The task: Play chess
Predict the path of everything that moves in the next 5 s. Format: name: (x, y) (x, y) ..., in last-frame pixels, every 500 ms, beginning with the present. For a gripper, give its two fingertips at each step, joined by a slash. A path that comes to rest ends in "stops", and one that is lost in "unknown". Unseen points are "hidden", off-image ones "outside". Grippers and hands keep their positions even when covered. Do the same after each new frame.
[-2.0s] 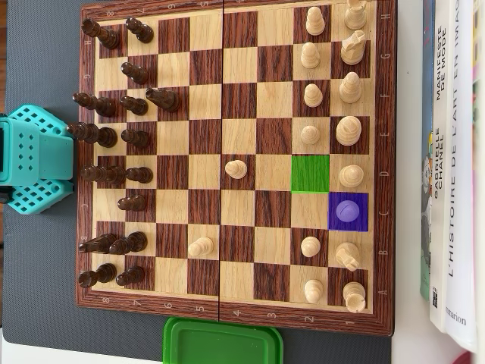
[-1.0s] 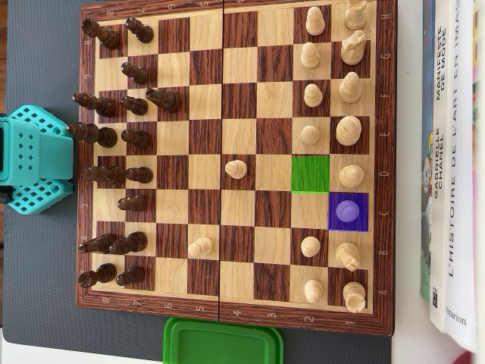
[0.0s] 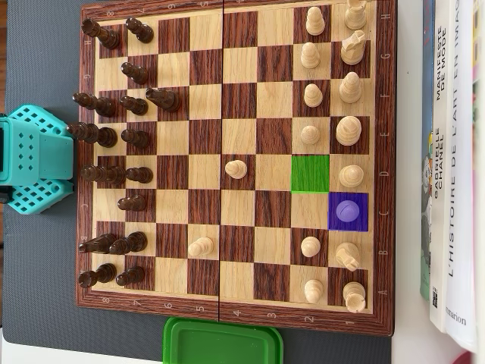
gripper: outside outside outside outside (143, 141)/(140, 175) (133, 154)/(131, 182) (182, 162)/(181, 192) (258, 186)/(258, 217) (312, 194)/(312, 226) (342, 195)/(342, 225) (347, 192)/(347, 222)

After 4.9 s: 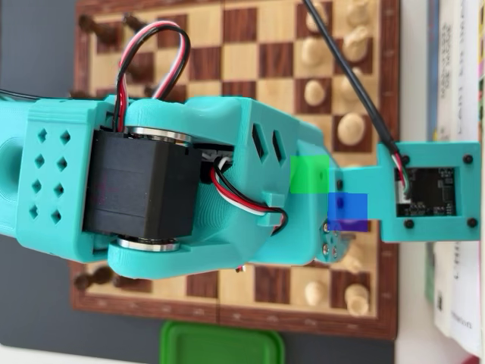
gripper: (346, 192)/(347, 223) (350, 192)/(351, 222) (355, 193)/(356, 222) (353, 200)/(353, 228) (353, 200)/(353, 215) (352, 200)/(352, 205) (350, 214)/(350, 218) (355, 218)/(355, 222) (315, 203)/(315, 208) (295, 170)/(295, 175) (303, 162)/(304, 166)

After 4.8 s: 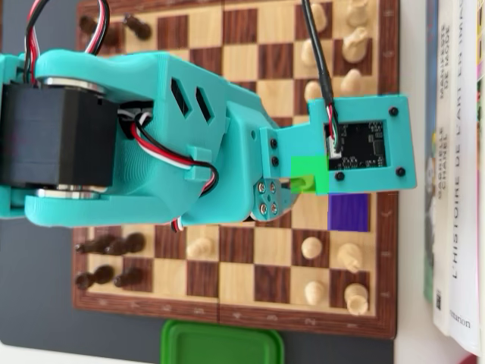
white chess bishop: (303, 177) (306, 175) (309, 173) (312, 171) (311, 170) stops
gripper: (295, 163)/(296, 168) (306, 155)/(306, 160) (303, 156)/(304, 161) (308, 157)/(308, 162) (308, 157)/(309, 167) (309, 157)/(311, 180) (317, 154)/(320, 180) (261, 146)/(263, 175) (166, 141)/(166, 170) (180, 133)/(178, 164) (131, 72)/(130, 112)

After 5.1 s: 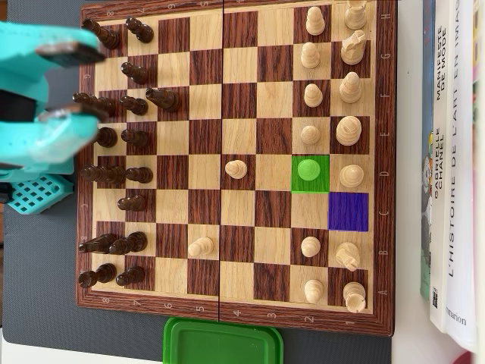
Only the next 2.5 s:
gripper: (110, 53)/(108, 95) outside outside outside stops

